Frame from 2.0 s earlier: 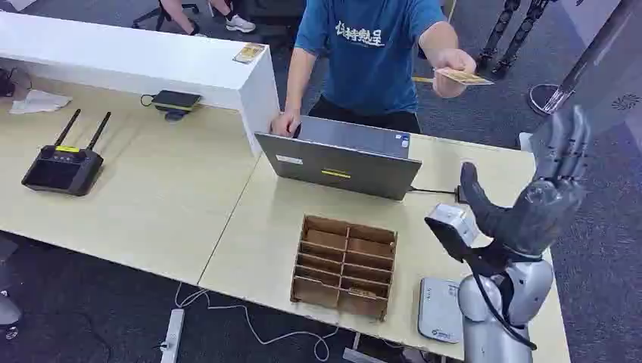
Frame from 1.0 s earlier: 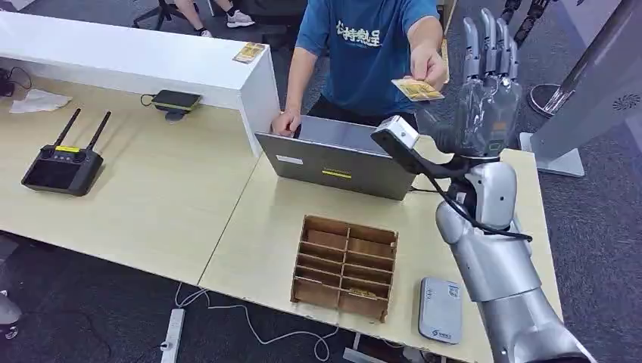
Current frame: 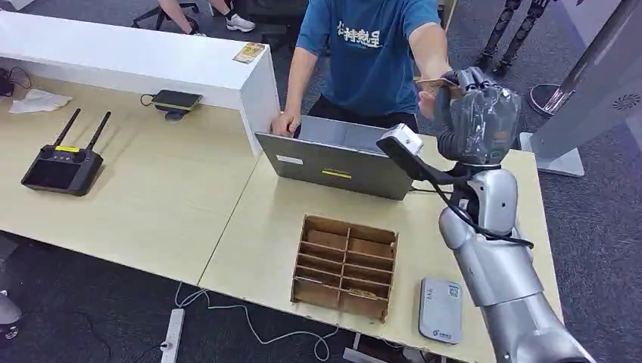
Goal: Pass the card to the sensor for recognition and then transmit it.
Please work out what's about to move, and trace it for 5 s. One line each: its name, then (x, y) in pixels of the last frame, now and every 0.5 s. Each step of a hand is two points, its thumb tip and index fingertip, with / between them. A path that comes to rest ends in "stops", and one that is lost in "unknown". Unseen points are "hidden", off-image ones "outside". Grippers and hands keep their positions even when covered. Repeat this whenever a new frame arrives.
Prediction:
gold card: (437, 81) (438, 112) (447, 202) (464, 251) (469, 286) (472, 302) (465, 304) (455, 308) (447, 304) (447, 291) (450, 240)
robot hand: (443, 87)/(444, 76) (444, 116)/(447, 105) (456, 202)/(461, 194) (474, 252)/(479, 244) (479, 287)/(485, 278) (480, 303)/(487, 294) (473, 304)/(479, 294) (465, 306)/(470, 294) (455, 301)/(457, 289) (451, 292)/(453, 280) (454, 242)/(460, 229)
human hand on the right: (422, 95)/(433, 112) (415, 138)/(424, 154) (419, 154)/(424, 163) stops

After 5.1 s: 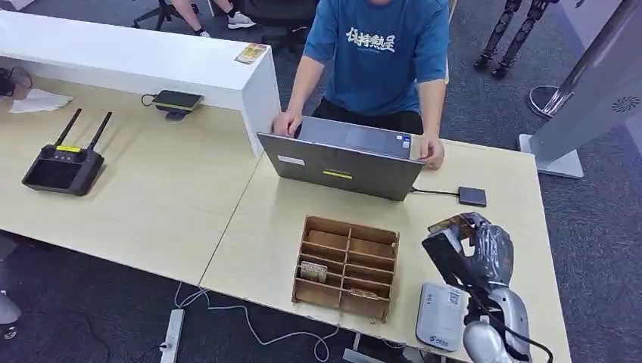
gold card: (450, 228) (473, 145) (480, 81) (402, 65) (324, 49) (260, 39) (251, 51) stops
robot hand: (454, 230)/(462, 217) (473, 146)/(480, 134) (480, 85)/(485, 71) (472, 92)/(488, 60) (465, 98)/(491, 50) (456, 111)/(493, 46) (443, 154)/(499, 80) (446, 207)/(504, 154) (428, 260)/(476, 210) (409, 284)/(444, 233) (390, 300)/(411, 249)
human hand on the right: (422, 154)/(421, 162) (433, 118)/(438, 129) (456, 88)/(471, 86) (392, 71)/(401, 67) (327, 55)/(331, 48) (277, 44)/(275, 35) (307, 71)/(301, 62) (402, 139)/(406, 153) (408, 151)/(414, 160) (411, 154)/(416, 162) (413, 154)/(418, 162)

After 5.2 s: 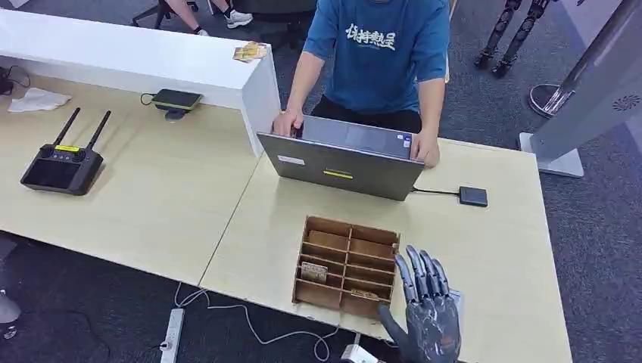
robot hand: (382, 307)/(397, 256) (369, 329)/(380, 274) (353, 328)/(358, 275) (354, 319)/(353, 269) (357, 323)/(354, 271) (360, 324)/(358, 271) (363, 325)/(362, 271) (365, 325)/(365, 271) (366, 326)/(362, 272) (365, 324)/(362, 274) (364, 321)/(362, 276)

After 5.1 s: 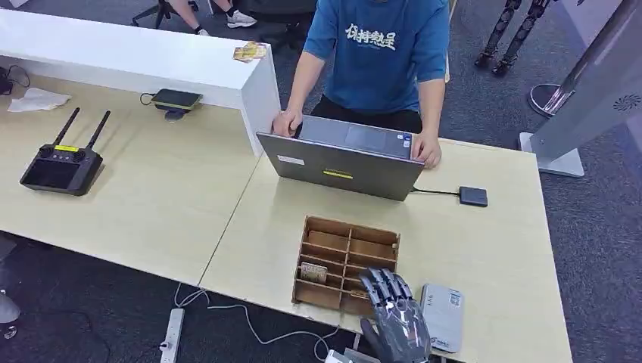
gold card: (364, 295) (364, 295) (364, 295) (365, 297) (370, 303) (404, 272) (438, 241) (474, 204) (484, 139) (451, 93) (429, 89)
robot hand: (364, 321)/(362, 277) (363, 326)/(362, 274) (362, 327)/(362, 271) (364, 315)/(364, 295) (365, 310)/(362, 298) (405, 277)/(403, 265) (445, 245)/(445, 233) (485, 207)/(487, 195) (493, 140)/(497, 126) (460, 94)/(461, 79) (438, 88)/(438, 70)
human hand on the right: (413, 154)/(418, 162) (414, 154)/(418, 162) (414, 154)/(418, 162) (414, 154)/(418, 162) (414, 154)/(418, 162) (414, 141)/(415, 151) (414, 128)/(412, 140) (415, 105)/(412, 119) (434, 76)/(446, 79) (429, 74)/(446, 71) (417, 85)/(430, 86)

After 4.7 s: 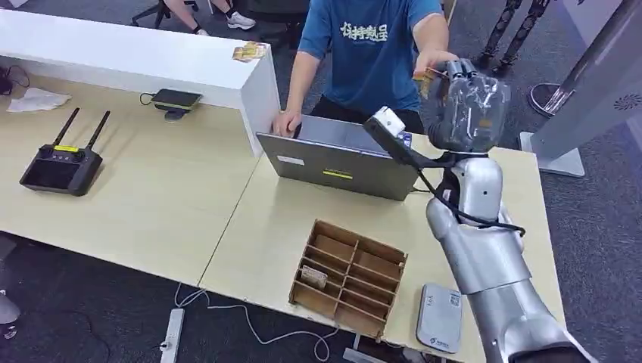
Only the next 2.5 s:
gold card: (432, 80) (427, 95) (426, 102) (367, 85) (292, 63) (248, 49)
robot hand: (441, 83)/(440, 68) (436, 91)/(436, 71) (434, 95)/(434, 75) (438, 100)/(448, 65) (444, 105)/(466, 51) (447, 107)/(476, 43)
human hand on the right: (418, 75)/(433, 72) (417, 91)/(428, 96) (411, 110)/(423, 110) (359, 95)/(367, 91) (296, 71)/(297, 65) (258, 56)/(256, 49)

